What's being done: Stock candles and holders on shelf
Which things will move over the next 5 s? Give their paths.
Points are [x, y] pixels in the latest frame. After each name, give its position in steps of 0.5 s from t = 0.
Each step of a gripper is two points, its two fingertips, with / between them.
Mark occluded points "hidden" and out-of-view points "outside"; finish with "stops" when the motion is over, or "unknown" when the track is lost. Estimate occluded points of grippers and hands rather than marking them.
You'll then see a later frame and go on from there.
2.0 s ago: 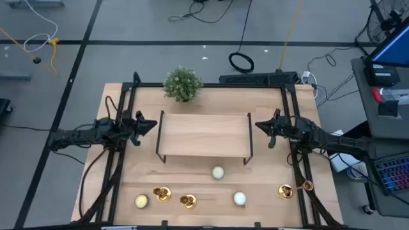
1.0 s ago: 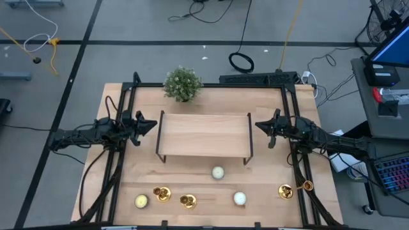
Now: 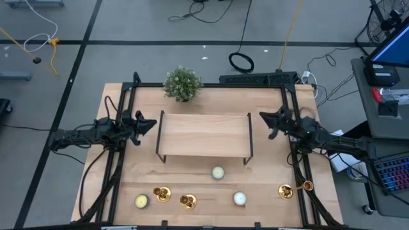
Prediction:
robot's left gripper: [156, 120]/[156, 121] [129, 91]/[128, 91] [108, 111]/[106, 111] [138, 151]/[137, 152] [145, 152]/[144, 153] [147, 150]/[146, 151] [147, 152]/[145, 153] [147, 153]/[146, 154] [149, 153]/[147, 153] [152, 155]/[151, 156] [155, 161]/[154, 162]
robot's right gripper: [259, 114]/[259, 113] [273, 98]/[273, 98] [280, 94]/[280, 94] [286, 91]/[286, 91] [268, 102]/[265, 99] [254, 117]/[250, 115] [249, 133]/[245, 131] [250, 154]/[249, 154] [259, 157]/[260, 157] [260, 160]/[262, 160] [247, 167]/[246, 167]

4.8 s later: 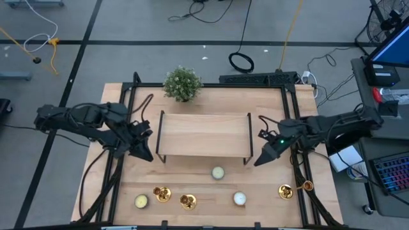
robot's left gripper: [153, 160]/[153, 161] [156, 160]/[155, 161] [156, 160]/[155, 161] [147, 176]/[146, 177] [167, 209]/[166, 210] [163, 227]/[164, 228] outside [188, 229]/[188, 229] [171, 210]/[171, 210] [174, 213]/[176, 218] [177, 213]/[184, 225]
robot's right gripper: [254, 165]/[255, 165] [242, 172]/[240, 172] [241, 168]/[237, 167] [249, 158]/[242, 156] [255, 167]/[247, 165] [256, 174]/[248, 172] [252, 176]/[245, 174] stops

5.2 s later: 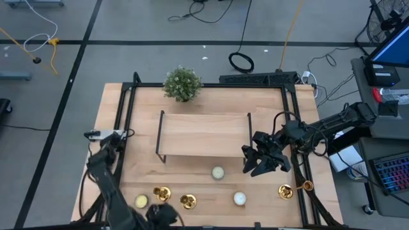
gold candlestick holder: [188, 202] [188, 202] [188, 202] [188, 202] [190, 203] [201, 196] [219, 182] [231, 171] [238, 164] stops
robot's left gripper: [177, 222]/outside [179, 210]/[186, 217] [184, 198]/[190, 204] [185, 193]/[192, 199] [188, 196]/[189, 197] [191, 188]/[192, 189] [222, 167]/[222, 168] [235, 156]/[235, 157] [239, 156]/[240, 157] [244, 155]/[244, 155] [243, 156]/[243, 157]
robot's right gripper: [250, 175]/[244, 172] [247, 170]/[240, 168] [246, 170]/[240, 168] [246, 170]/[240, 168] [246, 171]/[240, 168] [245, 170]/[239, 167] [242, 166]/[236, 162] [242, 167]/[237, 163] [241, 165]/[235, 161] [240, 168]/[235, 165] [238, 167]/[237, 166]

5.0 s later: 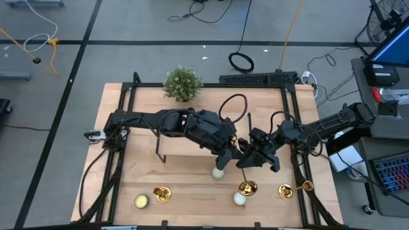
gold candlestick holder: [241, 165] [241, 163] [230, 140] [219, 122] [208, 104] [204, 104] [204, 103] [205, 105] [207, 107] stops
robot's left gripper: [243, 156]/[243, 157] [231, 149]/[232, 154] [182, 132]/[185, 136] [175, 123]/[177, 127] [162, 122]/[165, 124] [157, 125]/[159, 127] [158, 126]/[161, 127] [158, 126]/[161, 127] [160, 125]/[162, 127] stops
robot's right gripper: [238, 167]/[237, 166] [237, 165]/[237, 165] [226, 139]/[226, 139] [213, 111]/[213, 111] [205, 105]/[205, 105] [202, 104]/[202, 104] [201, 103]/[202, 103] [203, 104]/[203, 104] [203, 105]/[204, 104] stops

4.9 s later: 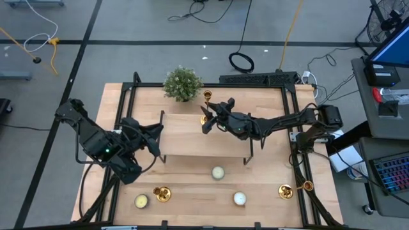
robot's left gripper: [161, 124]/[164, 126] [161, 124]/[164, 126] [162, 128]/[165, 130] [174, 148]/[176, 151] [199, 175]/[200, 178] [215, 196]/[216, 200] [216, 189]/[216, 193] [221, 170]/[222, 182] [211, 177]/[222, 184] [213, 181]/[226, 185] [209, 176]/[224, 182]
robot's right gripper: [201, 106]/[206, 103] [206, 112]/[211, 107] [218, 120]/[222, 114] [222, 146]/[223, 141] [233, 179]/[231, 173] [249, 201]/[246, 195] [252, 195]/[248, 187] [259, 193]/[254, 183] stops

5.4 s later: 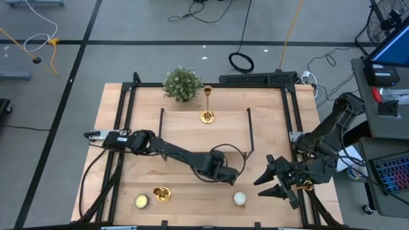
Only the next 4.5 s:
robot's left gripper: [211, 168]/[226, 173] [211, 168]/[226, 174] [211, 169]/[226, 174] [211, 173]/[226, 177] [211, 172]/[226, 176] [211, 171]/[226, 175] [211, 171]/[226, 175] [213, 172]/[223, 176] [214, 176]/[224, 180] [220, 173]/[229, 177]

